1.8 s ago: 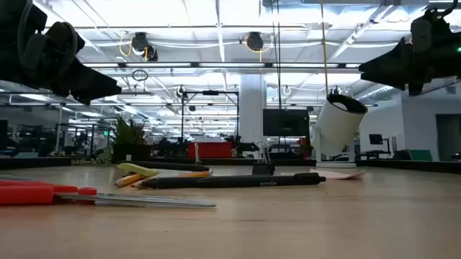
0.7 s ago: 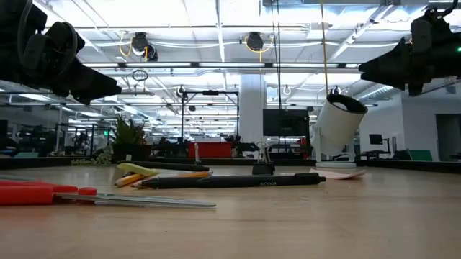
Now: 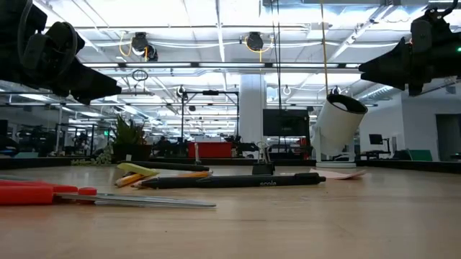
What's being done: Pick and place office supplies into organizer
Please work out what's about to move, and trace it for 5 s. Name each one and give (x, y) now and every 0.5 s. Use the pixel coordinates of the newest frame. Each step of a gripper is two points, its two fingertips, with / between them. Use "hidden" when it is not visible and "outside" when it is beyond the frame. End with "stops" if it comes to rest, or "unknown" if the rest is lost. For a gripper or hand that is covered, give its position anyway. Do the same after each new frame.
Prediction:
robot's left gripper: (123, 92)/(116, 85) (123, 92)/(117, 85) (125, 92)/(123, 86) (128, 73)/(126, 58) (128, 69)/(128, 54) stops
robot's right gripper: (360, 76)/(362, 82) (361, 61)/(360, 73) (362, 58)/(358, 72) (335, 55)/(332, 66) (263, 98)/(269, 101) (268, 120)/(272, 118) (274, 128)/(280, 127) (267, 138)/(273, 138) (264, 147)/(270, 147) (264, 145)/(268, 145) (266, 145)/(266, 145)

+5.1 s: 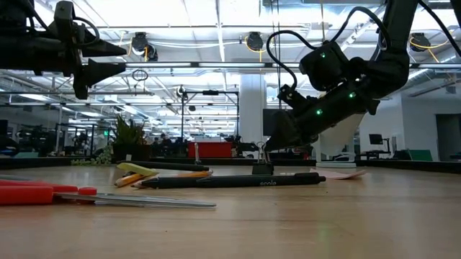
black binder clip: (265, 161) (264, 158) (275, 138) (302, 125) (364, 114) (427, 111) hidden hidden hidden hidden hidden
robot's left gripper: (128, 68)/(127, 53) (128, 68)/(127, 53) (128, 70)/(128, 55) (128, 72)/(128, 58) (127, 74)/(128, 60) stops
robot's right gripper: (266, 145)/(266, 145) (265, 141)/(266, 141) (270, 116)/(270, 116) (300, 105)/(300, 106) (343, 92)/(343, 92) (404, 85)/(403, 86) outside outside outside (386, 95)/(380, 103) (310, 60)/(310, 67)

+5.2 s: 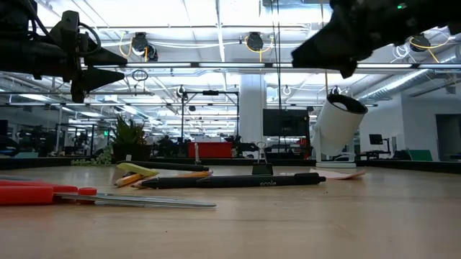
black binder clip: (262, 163) (262, 163) (262, 163) (262, 163) (262, 163) (262, 163) (262, 163) (261, 163) (284, 131) (366, 104) (425, 114)
robot's right gripper: (292, 54)/(293, 61) (272, 102)/(275, 104) (266, 128)/(270, 128) (261, 133)/(264, 134) (263, 140)/(267, 141) (263, 142)/(266, 143) (264, 143)/(265, 143) (264, 142)/(264, 142) (283, 117)/(283, 117) (355, 78)/(354, 79) (447, 78)/(446, 78)

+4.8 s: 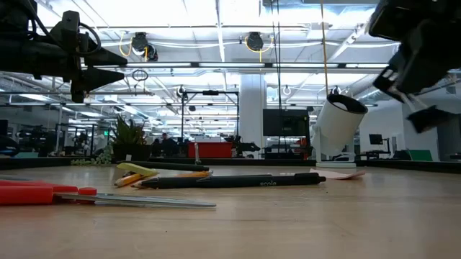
robot's left gripper: (127, 76)/(128, 63) (127, 76)/(128, 63) (126, 78)/(128, 65) (126, 79)/(128, 67) (126, 79)/(128, 67) (126, 79)/(128, 67) (125, 81)/(128, 69) (125, 84)/(128, 73) stops
robot's right gripper: (405, 86)/(405, 86) outside outside outside outside (355, 33)/(348, 47) (342, 9)/(334, 15) (332, 64)/(329, 55) (354, 129)/(342, 119) (377, 164)/(359, 154) (370, 160)/(353, 151)

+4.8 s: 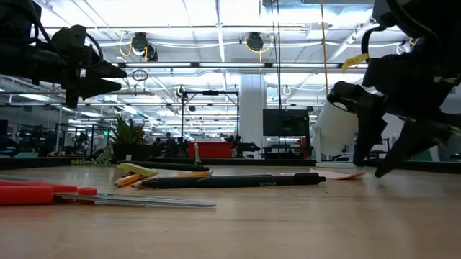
pink sticky note: (333, 175) (333, 175) (333, 175) (333, 174) (335, 175) (336, 176) (335, 176) (333, 175) (330, 174) (318, 150) (295, 101)
robot's right gripper: (373, 168)/(356, 159) (357, 156)/(342, 146) (351, 157)/(336, 147) (351, 161)/(336, 151) (361, 169)/(344, 157) (368, 165)/(350, 153) (377, 168)/(359, 156) (372, 172)/(355, 161) (362, 174)/(353, 168) (347, 164)/(347, 164) (315, 107)/(315, 107)

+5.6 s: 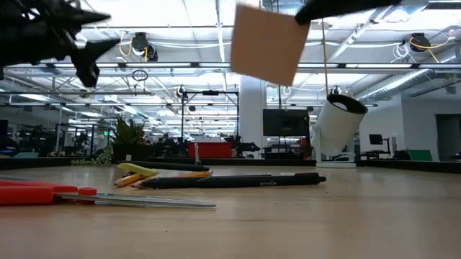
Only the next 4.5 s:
pink sticky note: (269, 45) hidden hidden hidden (309, 0) (295, 1) (285, 2) (278, 2) (272, 3) (273, 4)
robot's left gripper: (122, 39)/(111, 17) (125, 67)/(118, 46) (130, 62)/(123, 39) (152, 30)/(141, 6) outside outside outside outside outside outside
robot's right gripper: (301, 16)/(301, 16) outside outside outside outside outside outside outside outside outside

